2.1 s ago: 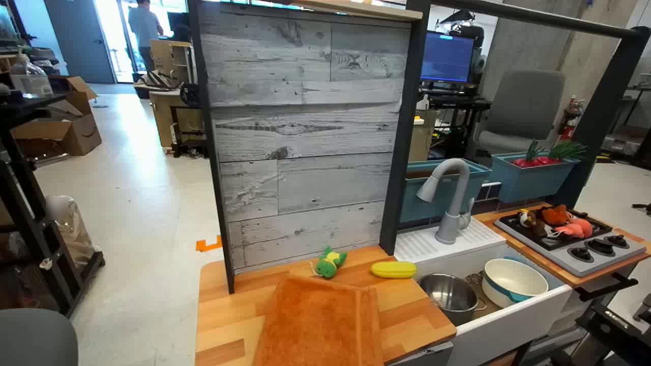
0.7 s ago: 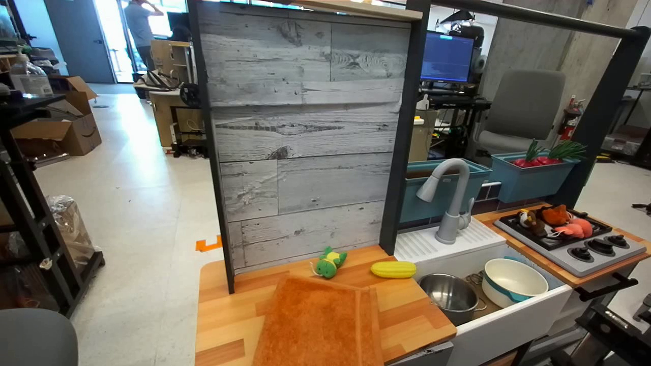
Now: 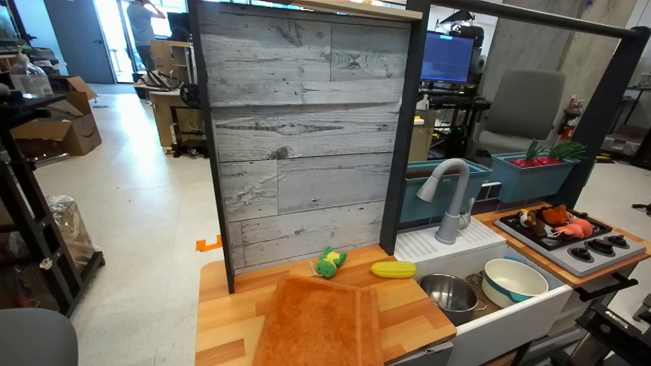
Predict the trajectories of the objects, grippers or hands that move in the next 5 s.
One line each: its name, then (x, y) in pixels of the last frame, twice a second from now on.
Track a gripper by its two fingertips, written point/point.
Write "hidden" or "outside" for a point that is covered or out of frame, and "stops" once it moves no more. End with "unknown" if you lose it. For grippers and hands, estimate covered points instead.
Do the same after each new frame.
gripper: outside outside/(645, 93) outside/(612, 71) (635, 156)/(588, 143) (559, 132)/(533, 107) (484, 236)/(476, 228) (479, 282)/(477, 288) (488, 260)/(489, 273) (486, 259)/(486, 271) (486, 257)/(485, 271) (452, 209)/(441, 230)

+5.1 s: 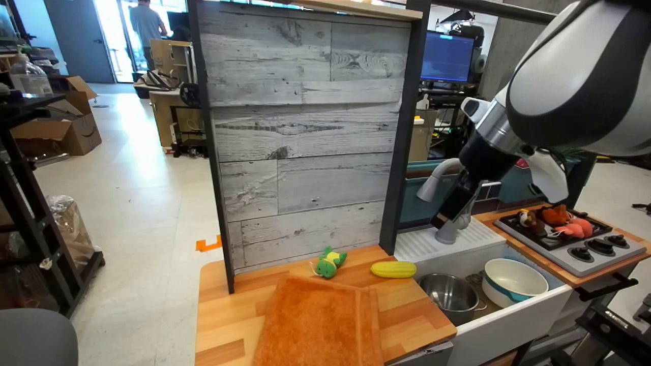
yellow toy corn: (394, 269) (394, 269) (394, 269) (394, 269) (394, 269) (394, 269) (410, 264) (436, 256) (478, 262) (511, 276) (516, 278)
gripper: (446, 203)/(434, 225) (427, 215)/(418, 247) (410, 234)/(410, 270) (408, 234)/(409, 268) (388, 236)/(385, 270) (382, 260)/(378, 295) (383, 268)/(378, 295) (402, 262)/(400, 274) (467, 253)/(464, 265) (507, 273)/(502, 283) (513, 266)/(505, 274)

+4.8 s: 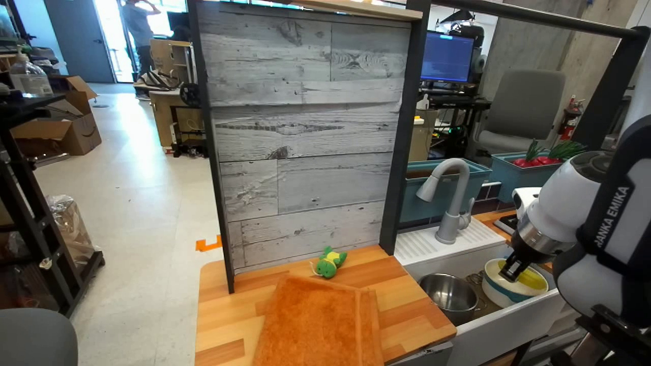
yellow toy corn: (519, 276) (512, 282) (509, 285) stops
gripper: (511, 267)/(505, 276) (518, 265)/(505, 277) (524, 257)/(502, 279) (557, 240)/(528, 260) (607, 232)/(568, 242) (596, 229)/(560, 239) (619, 203)/(581, 212) (582, 204)/(545, 209) (549, 203)/(514, 207) (540, 218)/(506, 222) (534, 217)/(518, 220)

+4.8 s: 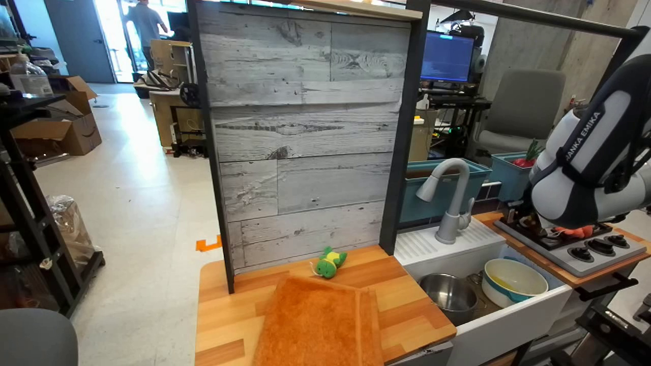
brown and white plush toy: (531, 222) (531, 222) (531, 222) (531, 222) (530, 222) (530, 222) (531, 222) (531, 222) (529, 222) (518, 222) (511, 233)
gripper: (536, 221)/(511, 225) (529, 203)/(525, 204) (539, 211)/(532, 212) (549, 217)/(528, 222) (530, 225)/(499, 233) (546, 214)/(514, 222) (552, 213)/(526, 218) (530, 221)/(521, 223) (524, 214)/(520, 215) (526, 207)/(523, 208) (508, 234)/(505, 236)

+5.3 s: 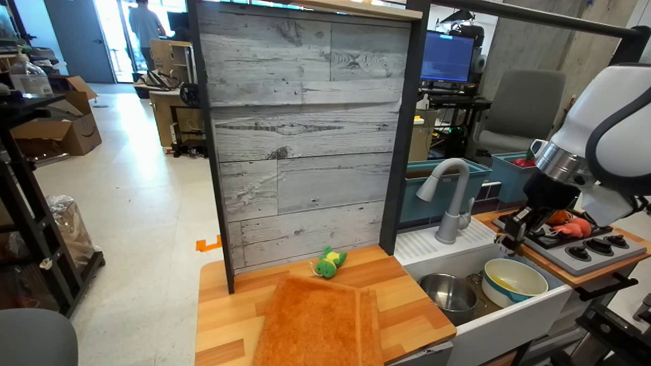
brown and white plush toy: (509, 243) (509, 274) stops
pink plush toy: (576, 228) (576, 228) (576, 228) (576, 228) (576, 228) (575, 228) (571, 229) (571, 229) (565, 217) (556, 190) (533, 208)
gripper: (510, 245)/(507, 247) (516, 246)/(507, 251) (542, 228)/(523, 241) (625, 192)/(597, 207) (615, 219)/(578, 227) (596, 227)/(557, 231) (583, 230)/(555, 231) (575, 232)/(568, 233) (568, 219)/(563, 219) (544, 194)/(540, 194) (513, 215)/(510, 215)

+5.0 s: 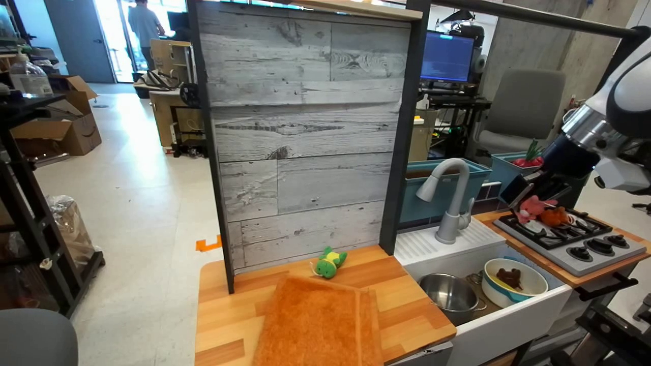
pink plush toy: (533, 208) (508, 229) (483, 250) (439, 297) stops
gripper: (513, 215)/(510, 215) (487, 232)/(484, 233) (478, 246)/(466, 249) (495, 244)/(473, 249) (573, 213)/(542, 220) (594, 221)/(558, 225) (607, 204)/(567, 208) (601, 207)/(560, 207) (573, 212)/(535, 210) (555, 224)/(530, 221) (542, 221)/(535, 220)

